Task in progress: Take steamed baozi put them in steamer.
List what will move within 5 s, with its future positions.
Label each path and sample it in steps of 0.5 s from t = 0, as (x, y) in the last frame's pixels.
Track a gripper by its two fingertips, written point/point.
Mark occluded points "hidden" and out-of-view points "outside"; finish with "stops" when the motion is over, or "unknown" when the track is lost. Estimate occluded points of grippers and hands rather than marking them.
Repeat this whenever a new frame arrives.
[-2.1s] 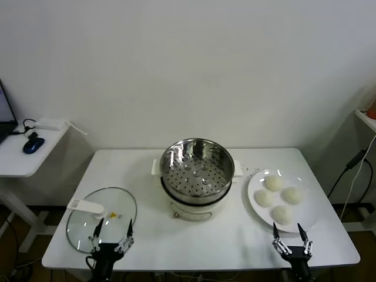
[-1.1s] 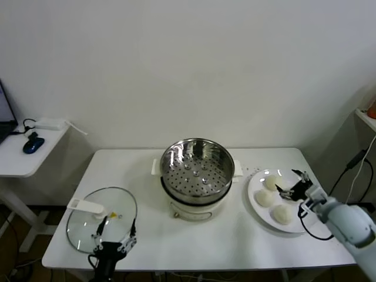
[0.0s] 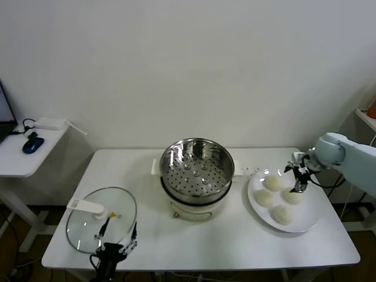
white baozi: (274, 183) (274, 183) (272, 183) (272, 182) (268, 174) (253, 152) (226, 152) (199, 151) (197, 156) stops
robot's right gripper: (286, 169)/(291, 189) (276, 170)/(281, 188) (274, 173)/(278, 190) (274, 174)/(278, 189) (269, 162)/(274, 176) (242, 138)/(251, 152) (204, 138)/(217, 149) (192, 146)/(207, 155) (190, 148)/(206, 158) (190, 144)/(207, 156) (218, 142)/(236, 157)

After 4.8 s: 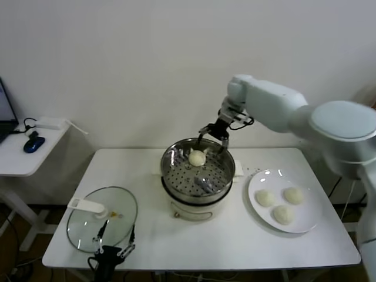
white baozi: (264, 198) (264, 198) (264, 198) (264, 198) (263, 198) (263, 198) (267, 194) (256, 170) (219, 150) (186, 158) (182, 168)
robot's right gripper: (205, 142)/(224, 154) (243, 149)/(253, 169) (270, 171)/(275, 191) (269, 180)/(272, 198) (266, 185)/(268, 203) (265, 189)/(267, 204) (269, 185)/(272, 199) (255, 155)/(258, 169) (212, 139)/(215, 154) (184, 151)/(186, 165) (182, 162)/(184, 175)

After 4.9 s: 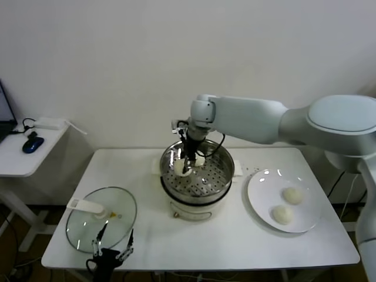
white baozi: (283, 214) (283, 214) (283, 214) (283, 214) (283, 214) (283, 214) (283, 214) (277, 195) (248, 169) (218, 169) (197, 184)
robot's right gripper: (182, 160)/(185, 173) (180, 160)/(183, 177) (211, 148)/(217, 167) (279, 173)/(289, 194) (291, 195)/(299, 216) (285, 201)/(291, 222) (283, 205)/(288, 223) (278, 191)/(283, 207) (242, 152)/(253, 167) (206, 158)/(222, 166) (190, 176)/(206, 180)

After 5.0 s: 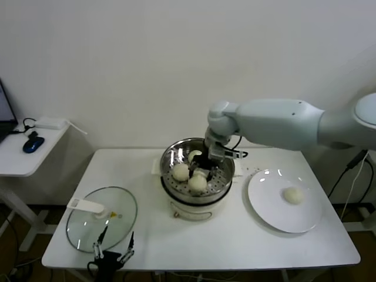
white baozi: (293, 195) (293, 195) (293, 195) (293, 195) (293, 195) (293, 195) (292, 195) (284, 189) (262, 174) (241, 159) (222, 160)
robot's left gripper: (108, 223)/(133, 228) (109, 223)/(134, 228) (109, 225)/(134, 230) (110, 225)/(135, 231) (110, 228)/(135, 234) (110, 232)/(135, 238) (110, 233)/(134, 239) (110, 233)/(134, 240) (113, 232)/(137, 239) (114, 229)/(139, 236) (112, 228)/(137, 234)
robot's right gripper: (190, 176)/(206, 180) (185, 176)/(206, 183) (231, 160)/(253, 172) (282, 165)/(294, 185) (294, 174)/(301, 194) (295, 181)/(301, 200) (294, 184)/(300, 203) (295, 186)/(299, 199) (283, 167)/(289, 182) (252, 144)/(257, 160) (220, 148)/(225, 163)

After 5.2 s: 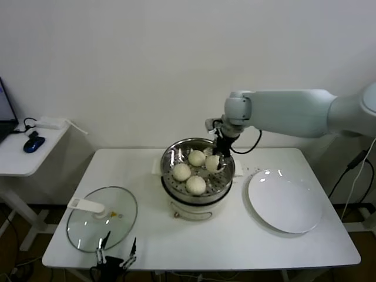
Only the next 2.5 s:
robot's left gripper: (111, 228)/(136, 234) (110, 227)/(135, 233) (111, 228)/(136, 234) (117, 224)/(142, 232) (122, 224)/(147, 231) (122, 224)/(147, 232)
robot's right gripper: (216, 153)/(220, 167) (214, 160)/(218, 174) (225, 143)/(231, 163) (229, 132)/(224, 154) (190, 113)/(174, 138) (243, 147)/(218, 157)

